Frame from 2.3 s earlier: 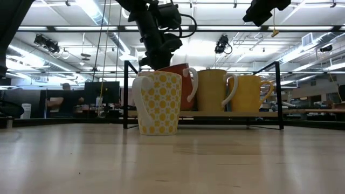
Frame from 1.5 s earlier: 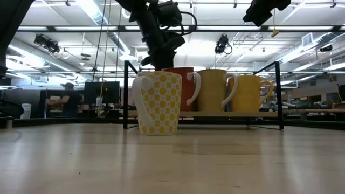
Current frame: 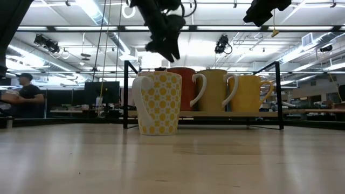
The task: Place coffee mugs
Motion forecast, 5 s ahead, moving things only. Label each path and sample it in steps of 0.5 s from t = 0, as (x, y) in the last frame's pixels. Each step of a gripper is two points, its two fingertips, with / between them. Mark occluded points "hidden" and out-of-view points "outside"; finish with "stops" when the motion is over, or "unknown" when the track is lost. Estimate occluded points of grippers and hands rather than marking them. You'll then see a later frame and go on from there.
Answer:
white mug with yellow dots: (158, 102) (158, 102) (158, 102) (158, 102) (157, 102) (156, 94) (154, 78) (148, 72) (148, 75) (148, 79) (148, 83)
robot's left gripper: (174, 63)/(179, 60) (186, 30)/(187, 25) (181, 47)/(175, 44) (170, 81)/(164, 81) (166, 89)/(162, 89) (164, 86)/(163, 85) (156, 58)/(157, 58) (145, 63)/(146, 63) (142, 69)/(143, 68) (141, 69)/(142, 69) (140, 73)/(141, 73)

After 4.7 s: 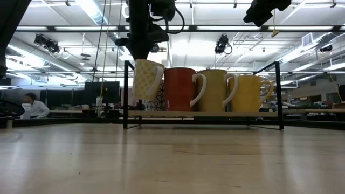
white mug with yellow dots: (148, 80) (148, 84) (149, 89) (148, 90) (147, 91) stops
robot's left gripper: (141, 69)/(142, 69) (141, 75)/(142, 75) (141, 77)/(143, 77) (139, 76)/(144, 77) (138, 77)/(144, 78) (138, 78)/(144, 78) (141, 78)/(147, 79) (142, 76)/(147, 76) (159, 46)/(163, 44) (163, 1)/outside outside

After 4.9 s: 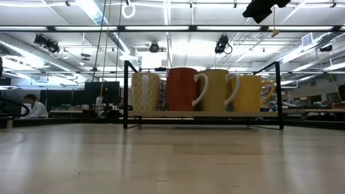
robot's left gripper: outside outside (106, 8)/(102, 4) (97, 22)/(93, 20) (93, 40)/(90, 38) (91, 51)/(88, 49) stops
robot's right gripper: (250, 10)/(244, 16) (250, 10)/(244, 16) (250, 10)/(244, 16) (250, 10)/(244, 16) (249, 10)/(244, 16) (249, 10)/(244, 16) (249, 9)/(244, 15) (249, 9)/(244, 15) (249, 9)/(244, 15) (249, 8)/(243, 14) outside

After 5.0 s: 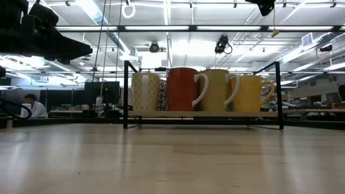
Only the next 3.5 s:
robot's right gripper: outside (264, 6)/(260, 13) (272, 14)/(268, 21) (267, 33)/(263, 39) (264, 56)/(262, 61) stops

